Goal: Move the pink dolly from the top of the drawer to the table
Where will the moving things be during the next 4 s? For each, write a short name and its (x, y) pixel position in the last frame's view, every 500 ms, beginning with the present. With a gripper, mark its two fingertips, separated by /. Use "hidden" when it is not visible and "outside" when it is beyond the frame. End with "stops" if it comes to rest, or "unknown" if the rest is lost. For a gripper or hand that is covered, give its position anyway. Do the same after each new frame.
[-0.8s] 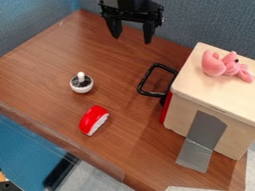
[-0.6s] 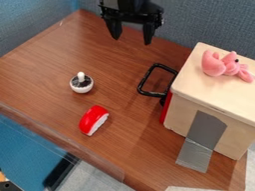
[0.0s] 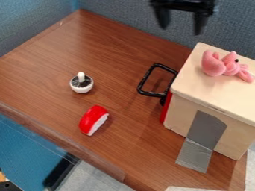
pink plush toy: (224, 65) (219, 63) (194, 54) (170, 44) (152, 38) (145, 46) (142, 53) (141, 56) (141, 56)
black robot gripper: (164, 29)/(197, 35) (200, 49)/(231, 60) (181, 43)/(206, 51) (162, 37)/(180, 43) (148, 34)/(161, 39) (142, 43)/(153, 47) (134, 43)/(153, 50) (123, 35)/(147, 42) (115, 27)/(141, 33)

